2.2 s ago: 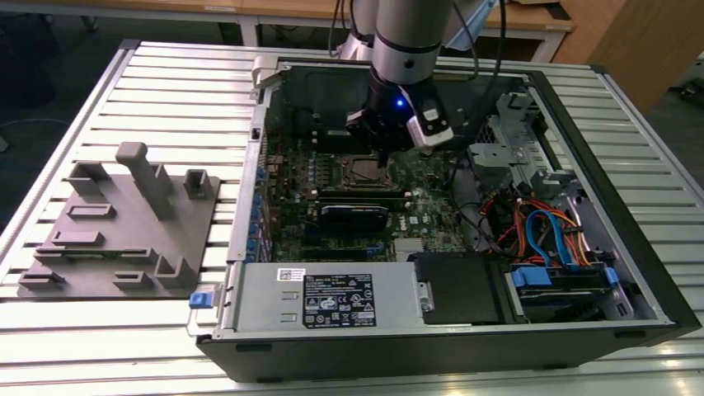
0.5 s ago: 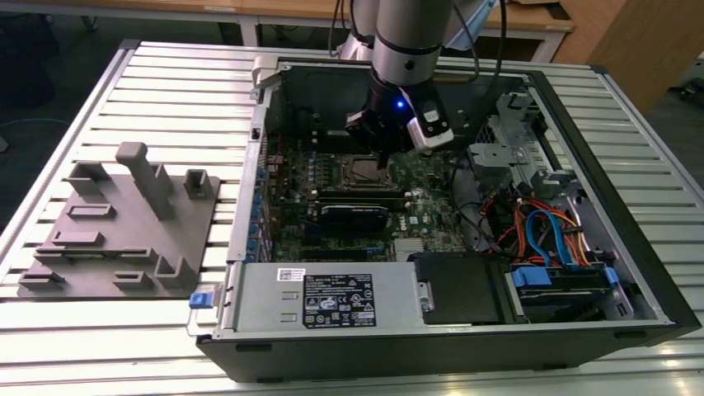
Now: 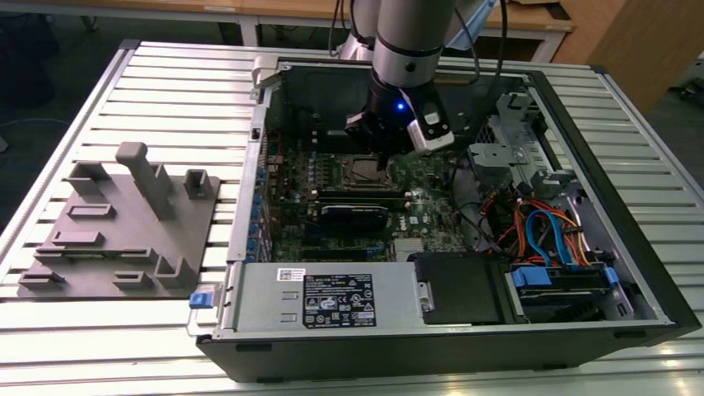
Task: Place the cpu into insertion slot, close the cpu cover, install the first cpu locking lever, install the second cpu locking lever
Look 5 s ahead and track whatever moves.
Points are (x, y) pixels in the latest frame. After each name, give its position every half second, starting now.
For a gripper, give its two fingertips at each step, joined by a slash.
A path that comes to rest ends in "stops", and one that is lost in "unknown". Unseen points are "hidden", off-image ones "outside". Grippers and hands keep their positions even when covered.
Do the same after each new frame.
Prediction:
metal cpu locking lever: (386, 175) (386, 175) (386, 175) (386, 175) (385, 175) (383, 175) (382, 175) (379, 175) (375, 175) stops
gripper: (380, 172)/(380, 172) (380, 175)/(380, 175) (380, 172)/(380, 172) (380, 172)/(380, 172) (381, 176)/(380, 176) (380, 179)/(380, 179) (373, 180)/(373, 180) (369, 183)/(369, 183) (360, 184)/(360, 184) (356, 187)/(356, 187) (356, 191)/(356, 191)

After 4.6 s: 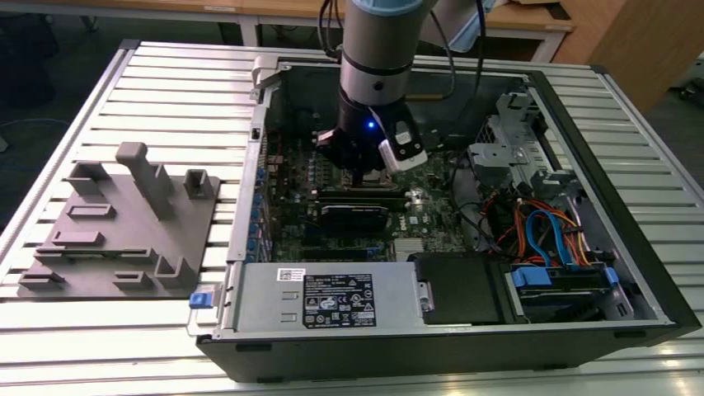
gripper: (356, 188)/(356, 188) (356, 191)/(356, 191) (355, 191)/(355, 191) (353, 193)/(352, 193) (348, 193)/(347, 193) stops

